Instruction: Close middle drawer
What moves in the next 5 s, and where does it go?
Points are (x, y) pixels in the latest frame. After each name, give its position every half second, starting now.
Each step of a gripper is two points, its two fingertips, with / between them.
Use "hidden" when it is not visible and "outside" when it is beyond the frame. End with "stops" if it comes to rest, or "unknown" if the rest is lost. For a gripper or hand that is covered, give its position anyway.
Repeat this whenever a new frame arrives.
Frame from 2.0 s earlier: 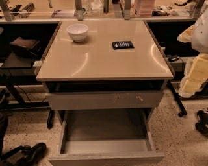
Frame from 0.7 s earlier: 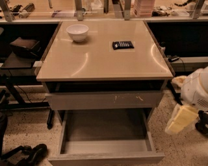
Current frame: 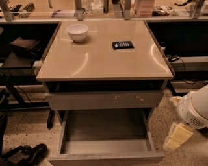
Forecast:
gray wooden drawer: (106, 138) (106, 138) (106, 138) (106, 138) (106, 138) (106, 138) (106, 138) (106, 138) (106, 136) (106, 133) (106, 131)
robot gripper: (170, 99)/(167, 148) (163, 123)/(160, 155) (156, 146)/(153, 162) (151, 162)/(148, 165) outside outside outside outside outside (141, 154)/(138, 165) (139, 151)/(136, 165)

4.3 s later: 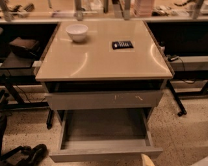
gray wooden drawer: (106, 134) (106, 131) (106, 129) (106, 126) (105, 118) (105, 118) (105, 117) (105, 115) (105, 112) stops
robot gripper: (142, 155)/(139, 165) (140, 152)/(137, 165) (138, 149)/(134, 165) (137, 147)/(133, 165) (135, 140)/(131, 165) (135, 140)/(131, 165) (135, 135)/(130, 163) (134, 128)/(129, 159) (132, 123)/(128, 157) (131, 115)/(127, 148) (132, 113)/(126, 146)

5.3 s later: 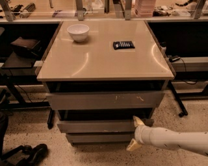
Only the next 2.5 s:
robot gripper: (134, 116)/(127, 150) (142, 128)/(133, 162) (141, 134)/(133, 165) (136, 137)/(132, 165) (130, 144)/(131, 165) (129, 134)/(128, 161)

